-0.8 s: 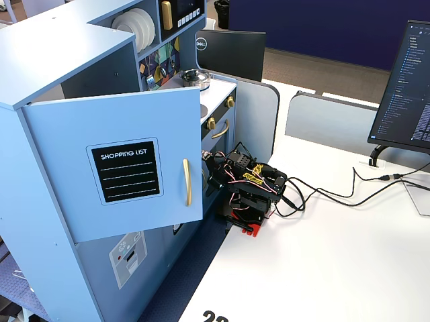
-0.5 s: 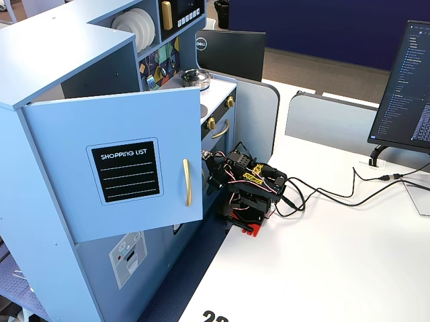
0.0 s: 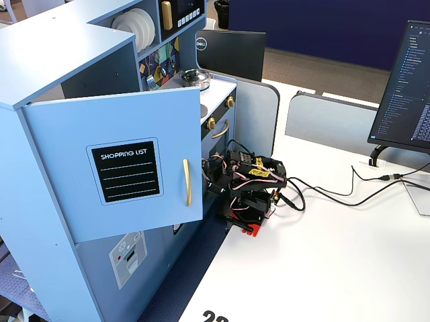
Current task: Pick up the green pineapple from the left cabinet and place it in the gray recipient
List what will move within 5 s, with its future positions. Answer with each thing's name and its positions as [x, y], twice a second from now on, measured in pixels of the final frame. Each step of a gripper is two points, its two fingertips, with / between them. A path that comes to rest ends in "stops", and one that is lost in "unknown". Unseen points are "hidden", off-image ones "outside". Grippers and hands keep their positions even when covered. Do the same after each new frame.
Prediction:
black robot gripper: [183, 193]/[185, 190] [174, 188]/[176, 180] [162, 184]/[165, 170] [153, 183]/[157, 169] [145, 183]/[150, 168] [138, 180]/[141, 170] [136, 177]/[138, 171] [146, 171]/[148, 165] [170, 157]/[172, 152] [175, 131]/[178, 126] [159, 123]/[162, 118]

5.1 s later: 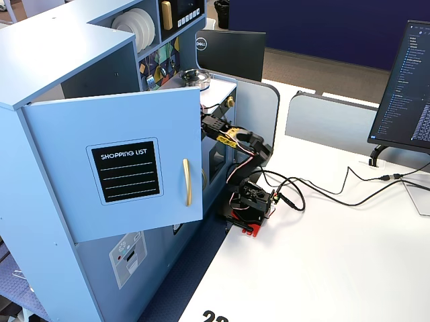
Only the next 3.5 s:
black robot gripper: [155, 123]/[158, 117] [159, 122]/[163, 114] [164, 121]/[169, 110] [180, 149]/[184, 142] [191, 180]/[193, 178] [192, 189]/[194, 186] stops

